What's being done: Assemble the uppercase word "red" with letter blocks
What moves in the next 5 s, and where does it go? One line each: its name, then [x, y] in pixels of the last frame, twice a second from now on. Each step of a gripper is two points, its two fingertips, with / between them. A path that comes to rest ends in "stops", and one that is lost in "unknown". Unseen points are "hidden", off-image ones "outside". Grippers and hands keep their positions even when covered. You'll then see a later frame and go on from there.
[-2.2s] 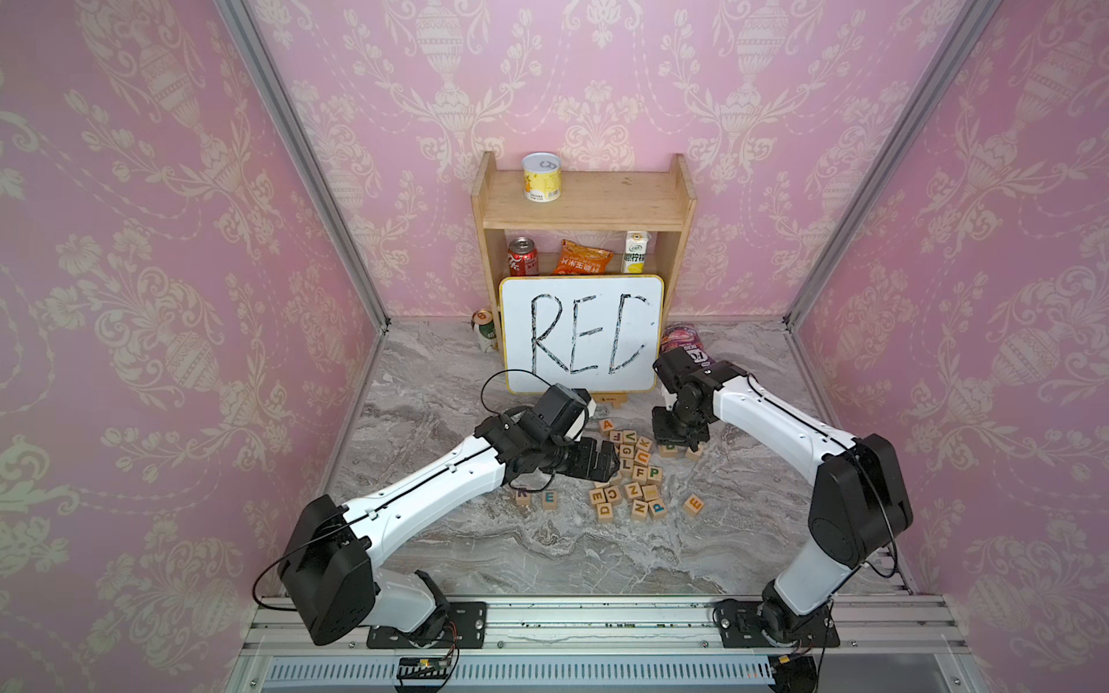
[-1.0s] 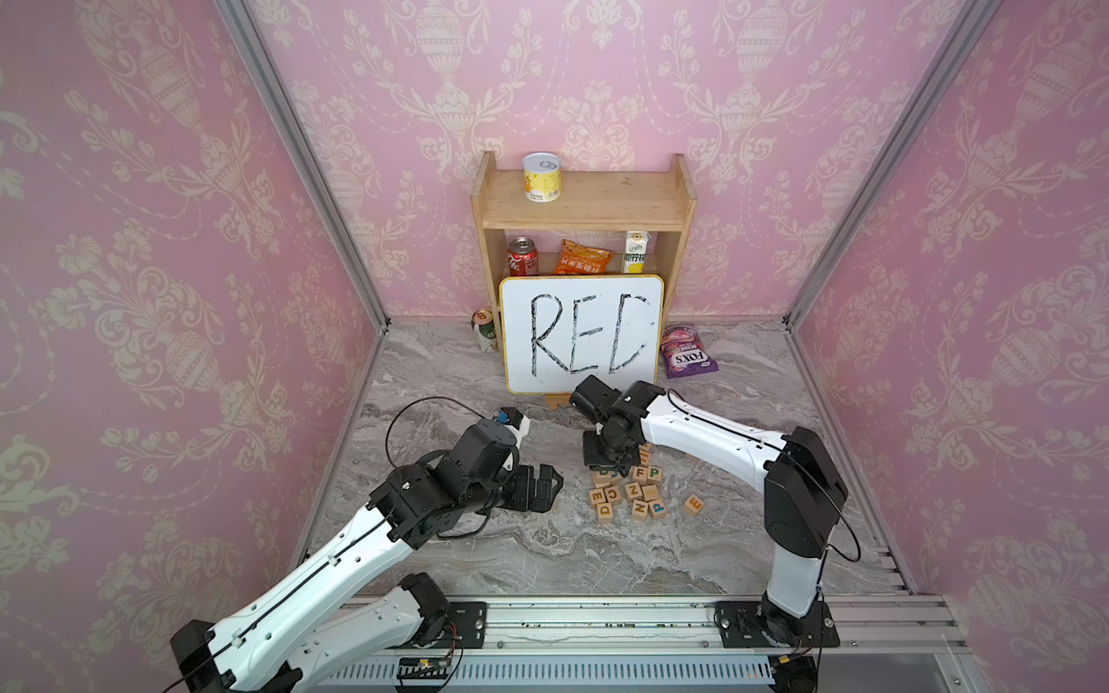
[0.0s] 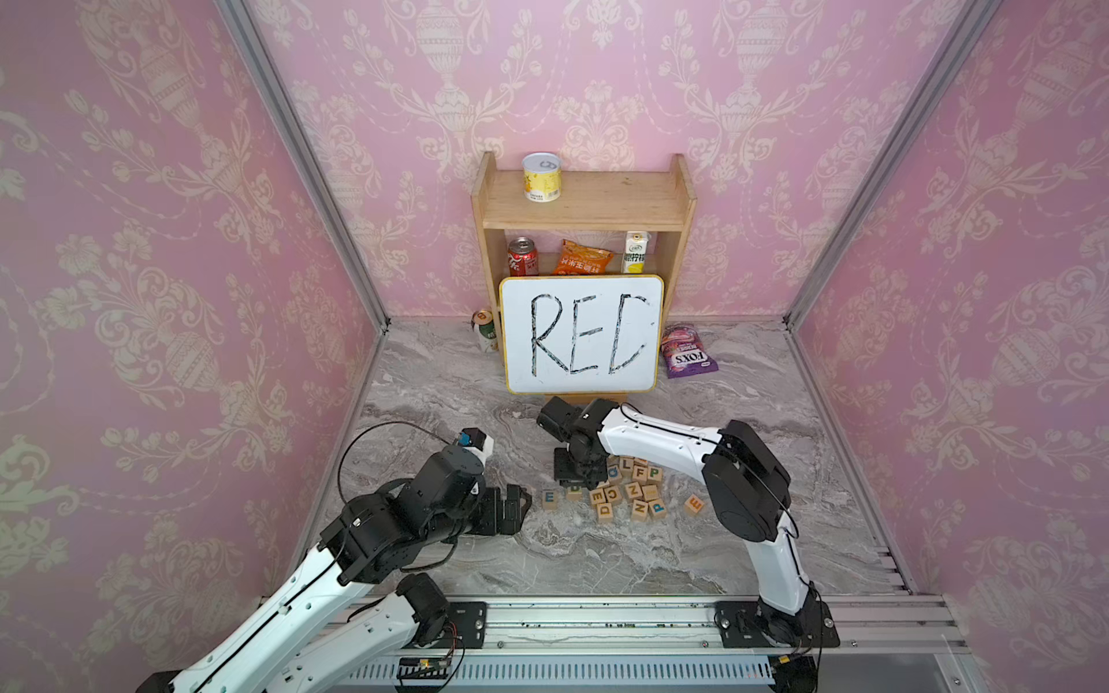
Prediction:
wooden block with green D: [574, 489] [565, 499] [548, 498] [535, 497] [548, 501] stops
wooden block with blue E: [551, 499] [548, 502] [532, 504] hidden hidden hidden [518, 506] stops
robot's left gripper: [483, 499]/[530, 501] [482, 503]/[529, 504] [480, 505]/[527, 507] [477, 507]/[525, 509] [479, 506]/[526, 508] [474, 498]/[522, 496] [485, 491]/[523, 482] [502, 496]/[529, 489] [504, 494]/[524, 486] [501, 494]/[514, 488] [486, 501]/[496, 490]
robot's right gripper: [566, 484]/[579, 484] [557, 495]/[570, 495] [541, 492]/[554, 492] [528, 492]/[541, 493] [540, 493]/[557, 494] [548, 488]/[586, 489] [558, 479]/[605, 478] stops

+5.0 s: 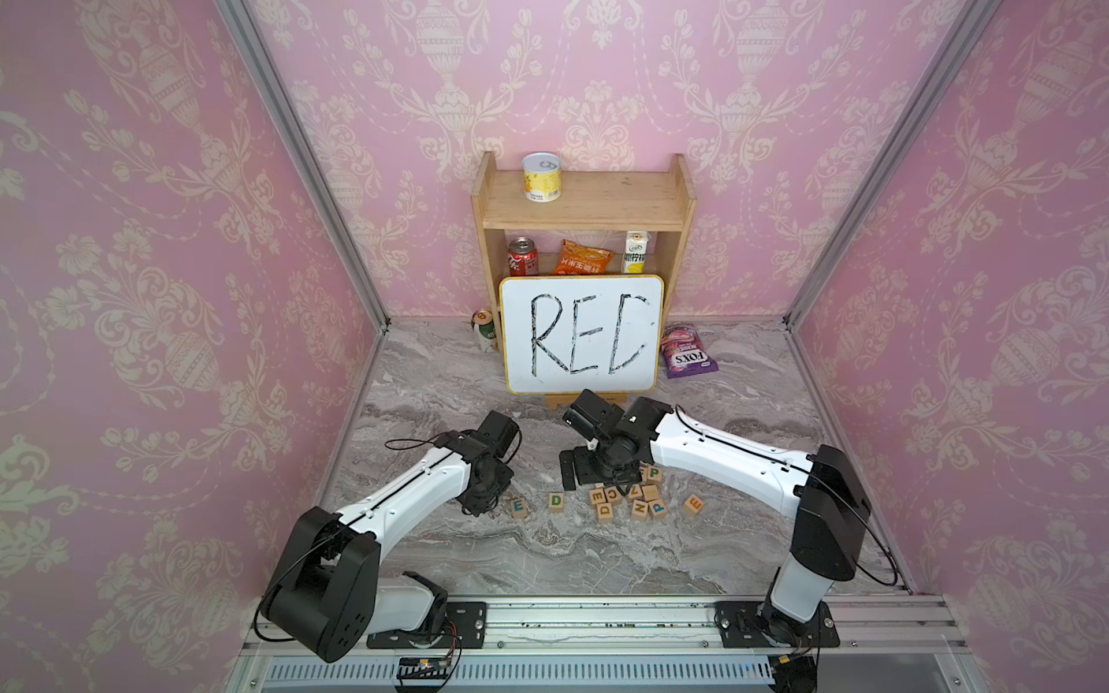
robot's left gripper: [486, 501]/[496, 490] [485, 514]/[490, 500] [489, 506]/[492, 491] [479, 516]/[495, 477] [485, 524]/[509, 493] [507, 518]/[527, 490] [513, 515]/[529, 492] [513, 508]/[528, 490] [515, 500]/[535, 487] [519, 501]/[539, 493] [524, 491]/[544, 483]

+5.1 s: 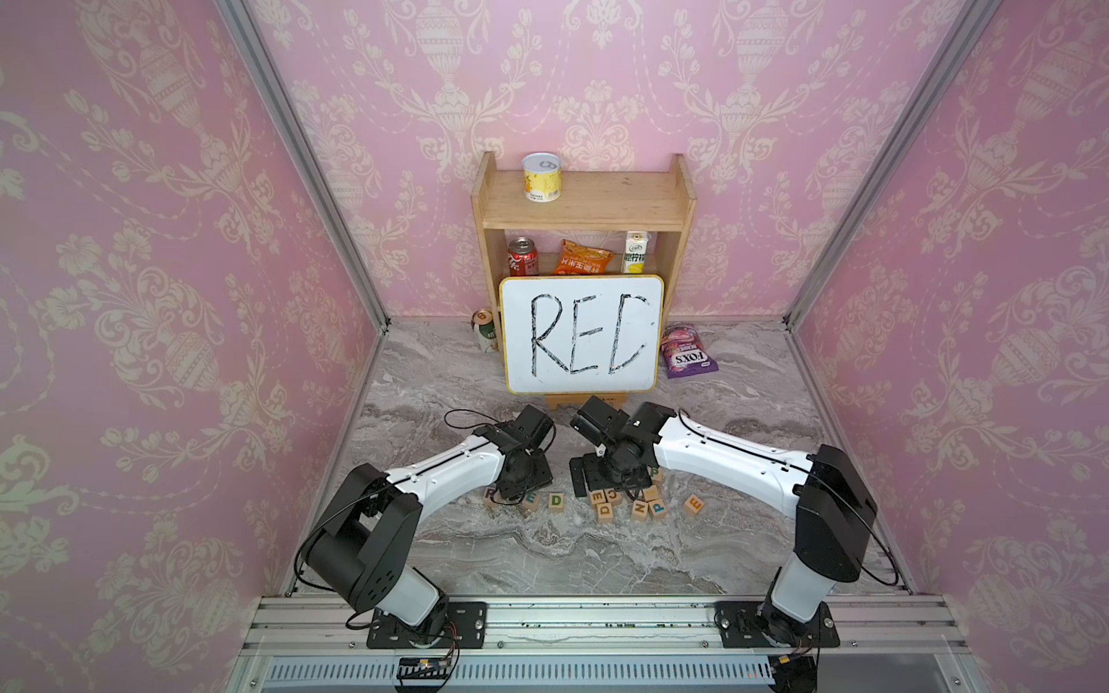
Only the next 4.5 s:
robot's left gripper: [526, 489]/[545, 481] [509, 482]/[536, 475] [478, 486]/[517, 479] [480, 501]/[506, 498] [486, 502]/[509, 499] [473, 479]/[519, 473] [442, 442]/[488, 434] [407, 436]/[450, 422] [409, 430]/[451, 419] [420, 420]/[462, 414]
robot's right gripper: [577, 489]/[622, 483] [576, 489]/[622, 483] [575, 489]/[620, 483] [575, 489]/[620, 483] [575, 489]/[620, 483] [574, 490]/[618, 480] [643, 454]/[685, 447] [700, 425]/[741, 426] [712, 410]/[754, 414] [704, 413]/[746, 414]

